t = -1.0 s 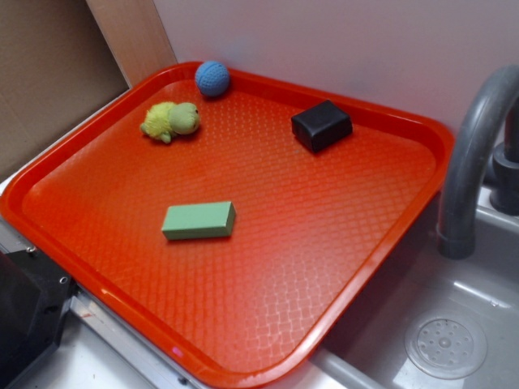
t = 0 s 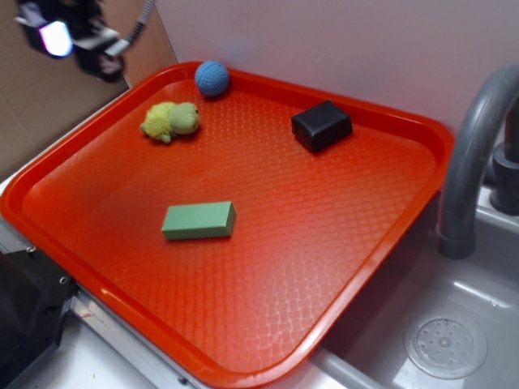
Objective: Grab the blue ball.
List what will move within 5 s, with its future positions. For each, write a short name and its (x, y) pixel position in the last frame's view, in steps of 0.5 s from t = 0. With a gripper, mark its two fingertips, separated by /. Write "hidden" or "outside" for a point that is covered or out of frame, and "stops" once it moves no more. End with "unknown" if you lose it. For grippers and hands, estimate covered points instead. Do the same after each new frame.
robot's right gripper: (67, 62)/(109, 79) (159, 81)/(195, 94) (182, 61)/(219, 70) (198, 52)/(236, 54) (211, 63)/(246, 69) (213, 65)/(232, 71) (217, 67)/(226, 70) (203, 69)/(219, 75) (165, 50)/(201, 61) (176, 51)/(214, 64) (199, 62)/(235, 77)

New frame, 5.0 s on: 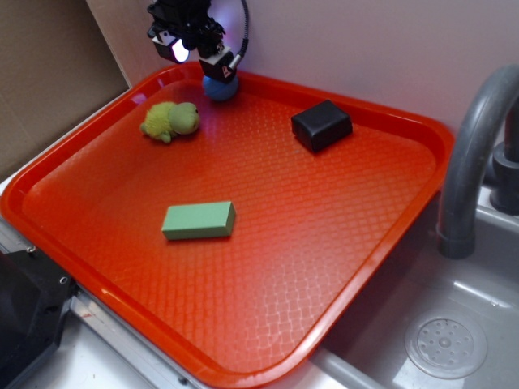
blue ball: (221, 83) (224, 87) (221, 85) (216, 81) (211, 78) (211, 79) (211, 81) (213, 84) (214, 84) (193, 57) (134, 2)
robot's right gripper: (199, 62)/(235, 77) (213, 72)/(247, 91) (220, 73)/(254, 92) (224, 70)/(257, 88) (223, 67)/(256, 85) (189, 62)/(227, 77) (193, 72)/(229, 88) (216, 82)/(250, 100) (227, 89)/(250, 101) (207, 62)/(230, 75) (131, 8)/(164, 19)

